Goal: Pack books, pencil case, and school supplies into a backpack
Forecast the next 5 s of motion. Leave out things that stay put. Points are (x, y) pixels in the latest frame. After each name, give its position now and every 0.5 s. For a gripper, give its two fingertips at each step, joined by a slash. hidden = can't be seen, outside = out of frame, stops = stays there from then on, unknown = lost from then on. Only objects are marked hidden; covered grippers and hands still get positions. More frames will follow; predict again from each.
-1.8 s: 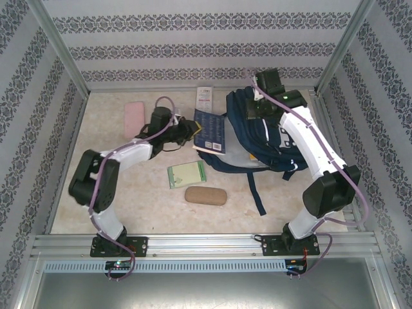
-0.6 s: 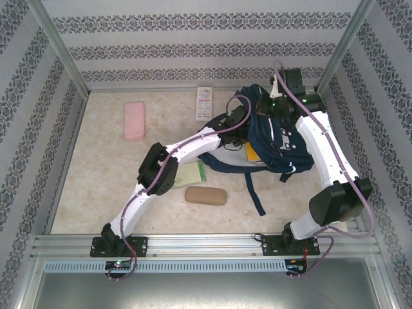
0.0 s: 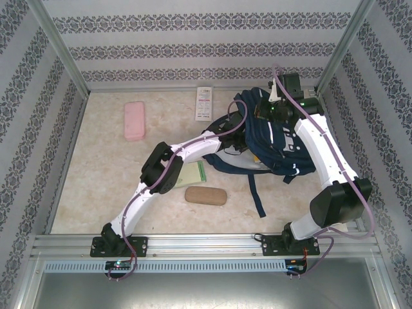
white printed stationery packet: (204, 104) (204, 104) (204, 104) (204, 104) (203, 107) (195, 120) (187, 133) (181, 144) stops
navy blue backpack: (261, 138) (261, 139) (258, 141) (256, 143) (256, 144) (256, 144) stops
left gripper: (261, 135)/(257, 145) (252, 135)/(248, 147) (222, 119)/(218, 130) (206, 111)/(201, 121) (202, 117)/(196, 127) (190, 127)/(183, 136) (177, 136)/(171, 146) (168, 144)/(161, 153) (170, 143)/(162, 152) (167, 152)/(159, 160) (168, 153)/(158, 162)
right gripper: (256, 115)/(256, 117) (254, 117)/(255, 120) (250, 122)/(251, 125) (243, 128)/(244, 131) (242, 130)/(242, 132) (239, 131)/(240, 134) (237, 132)/(238, 135) (233, 134)/(234, 137) (224, 135)/(226, 141) (196, 137)/(200, 145) (180, 147)/(185, 154)

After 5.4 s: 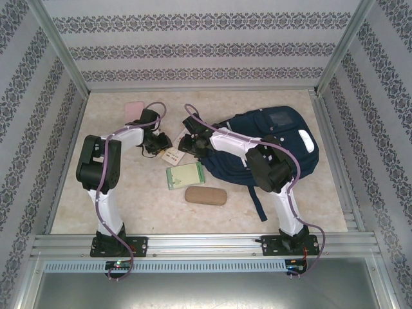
white printed stationery packet: (178, 145) (177, 143) (176, 140) (179, 134) (191, 113) (186, 112) (184, 115) (184, 120) (185, 126) (186, 133) (213, 136)
left gripper: (172, 145)/(162, 154) (171, 145)/(162, 153) (171, 143)/(162, 152) (172, 134)/(163, 144) (172, 115)/(169, 126) (175, 109)/(172, 117) (176, 108)/(174, 111) (176, 112)/(175, 114) (177, 118)/(176, 120) (179, 124)/(177, 126) (207, 127)/(206, 129)
right gripper: (179, 146)/(185, 153) (179, 144)/(186, 152) (179, 141)/(186, 148) (184, 132)/(187, 135) (194, 116)/(194, 118) (190, 115)/(190, 117) (193, 118)/(199, 125) (204, 122)/(212, 130) (216, 126)/(221, 131) (228, 129)/(230, 133) (248, 121)/(249, 124)

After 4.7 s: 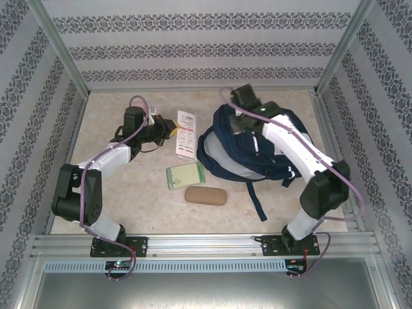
white printed stationery packet: (187, 135) (222, 136) hidden hidden hidden hidden hidden hidden hidden hidden hidden
left gripper: (179, 127)/(178, 129) (222, 128)/(221, 130) (248, 130)/(248, 132) (255, 133)/(253, 137) (220, 134)/(216, 141) (191, 141)/(184, 149) (179, 167)/(171, 175) (174, 178)/(165, 185) stops
right gripper: (232, 131)/(234, 133) (254, 117)/(254, 120) (256, 114)/(257, 117) (257, 116)/(257, 118) (248, 125)/(249, 127) (235, 135)/(236, 139) (204, 153)/(208, 160) (192, 170)/(197, 177) stops

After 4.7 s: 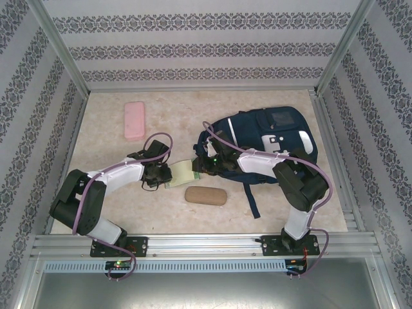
light green notepad: (181, 173) (180, 174) (180, 174) (180, 174) (181, 174) (181, 173) (183, 165) (189, 148) (191, 130) (187, 130) (177, 132)
left gripper: (172, 177)/(164, 184) (172, 175)/(163, 182) (172, 174)/(162, 181) (172, 173)/(162, 180) (172, 173)/(162, 180) (173, 173)/(163, 180) (175, 168)/(163, 176) (177, 152)/(167, 163) (180, 131)/(174, 142) (177, 126)/(174, 131) (166, 128)/(165, 130)
right gripper: (192, 166)/(200, 174) (191, 167)/(198, 175) (189, 169)/(196, 176) (187, 169)/(195, 177) (187, 168)/(197, 175) (185, 166)/(197, 174) (183, 161)/(190, 167) (190, 147)/(191, 151) (193, 132)/(194, 135) (196, 131)/(202, 136) (208, 132)/(217, 141)

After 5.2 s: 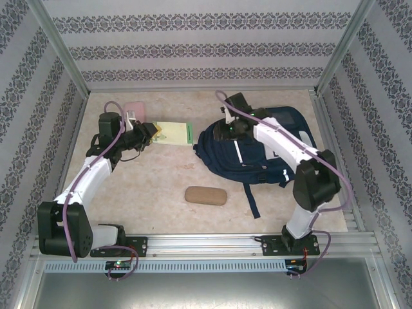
pink pencil case: (135, 120) (135, 120) (135, 120) (135, 120) (135, 120) (135, 120) (135, 120) (135, 120) (134, 119) (153, 136) (163, 149)
navy blue backpack: (257, 147) (257, 147) (254, 143) (254, 141) (254, 139) (254, 137) (250, 140) (247, 144) (245, 147) (245, 151) (246, 151)
left gripper: (161, 129)/(160, 131) (161, 132)/(160, 134) (168, 133)/(167, 135) (196, 131)/(194, 136) (223, 130)/(220, 138) (251, 129)/(247, 140) (209, 122)/(201, 134) (162, 114)/(150, 124) (155, 115)/(141, 126) (171, 131)/(157, 144) (174, 142)/(157, 159)
right gripper: (214, 133)/(220, 141) (217, 145)/(221, 148) (230, 128)/(232, 131) (238, 121)/(239, 124) (245, 114)/(246, 117) (252, 108)/(253, 110) (246, 116)/(246, 118) (237, 125)/(238, 127) (234, 131)/(235, 134) (222, 140)/(223, 143) (196, 145)/(201, 154)

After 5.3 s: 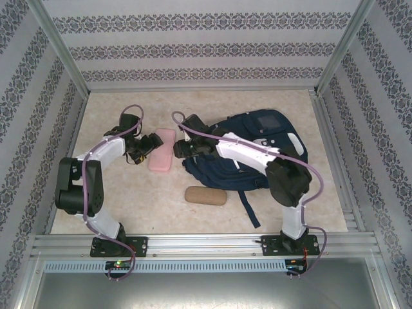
pink pencil case: (162, 150) (162, 150) (164, 150) (164, 150) (163, 149) (162, 150) (160, 147) (158, 136) (175, 139) (193, 141) (207, 145)
left gripper: (162, 142)/(145, 159) (163, 148)/(148, 164) (164, 148)/(151, 164) (169, 153)/(160, 168) (165, 149)/(160, 164) (167, 153)/(162, 165) (167, 153)/(162, 162) (165, 144)/(160, 153) (182, 147)/(176, 155) (198, 150)/(192, 156) (213, 152)/(203, 160)
right gripper: (174, 150)/(178, 158) (167, 151)/(171, 157) (165, 151)/(169, 157) (169, 145)/(173, 152) (170, 144)/(174, 151) (168, 146)/(172, 153) (169, 147)/(173, 153) (198, 143)/(202, 150) (217, 136)/(219, 141) (235, 129)/(237, 132) (241, 128)/(242, 131)

